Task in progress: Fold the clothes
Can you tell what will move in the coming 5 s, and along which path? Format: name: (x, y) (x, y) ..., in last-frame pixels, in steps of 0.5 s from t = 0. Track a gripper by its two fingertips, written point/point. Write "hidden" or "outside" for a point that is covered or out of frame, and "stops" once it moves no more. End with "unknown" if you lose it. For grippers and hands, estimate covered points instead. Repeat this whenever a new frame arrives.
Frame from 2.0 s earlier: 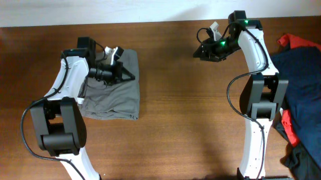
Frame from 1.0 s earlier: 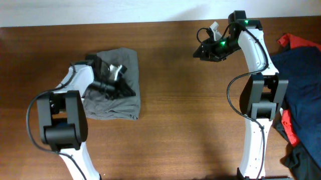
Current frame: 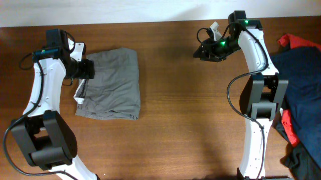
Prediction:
folded grey shorts: (110, 85) (110, 85) (110, 85) (110, 85) (107, 78) (101, 66) (93, 56) (81, 51) (68, 47) (66, 46) (66, 46)
robot's left gripper: (75, 74)/(95, 73) (79, 84)/(100, 82) (83, 91)/(102, 87) (89, 90)/(100, 88) (96, 83)/(96, 82) (88, 65)/(89, 64) (82, 67)/(83, 66) (67, 63)/(67, 62) (63, 51)/(62, 50) (68, 60)/(66, 42) (73, 68)/(75, 47)

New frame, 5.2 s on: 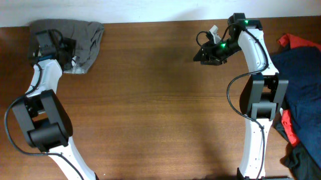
robot's left gripper: (70, 60)/(72, 43) (60, 41)/(62, 37) (54, 47)/(56, 43) (55, 50)/(59, 47) (72, 43)/(76, 40) (81, 51)/(85, 48) (73, 17)/(95, 10) (77, 20)/(100, 14) (80, 28)/(102, 22) (81, 32)/(103, 25) (81, 32)/(103, 25)
robot's right gripper: (194, 60)/(201, 62) (194, 59)/(201, 62) (194, 60)/(201, 63) (194, 60)/(201, 63) (194, 60)/(201, 63) (194, 60)/(201, 63) (194, 59)/(201, 62) (203, 59)/(209, 61) (219, 61)/(234, 63) (214, 66)/(242, 64) (215, 67)/(244, 65)

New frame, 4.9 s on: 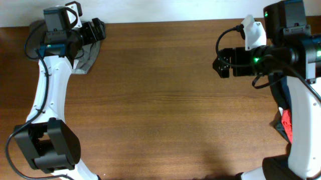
robot's left gripper: (81, 32)/(103, 25) (81, 32)/(103, 25) (81, 32)/(103, 26) (82, 32)/(103, 26) (82, 32)/(103, 26) (82, 32)/(103, 26) (82, 32)/(103, 26) (82, 32)/(103, 26) (82, 32)/(103, 26) (85, 54)/(107, 46) (86, 75)/(113, 71)
robot's right gripper: (214, 66)/(242, 64) (240, 79)/(275, 75) (243, 96)/(273, 96) (231, 112)/(260, 107) (232, 105)/(264, 101) (226, 105)/(256, 101) (225, 110)/(252, 107) stops

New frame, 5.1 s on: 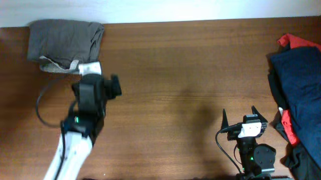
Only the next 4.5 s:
robot's left gripper: (84, 81)/(111, 76) (81, 102)/(107, 96) (75, 111)/(102, 105) (81, 110)/(109, 109) (82, 115)/(110, 114) (77, 115)/(106, 114) stops

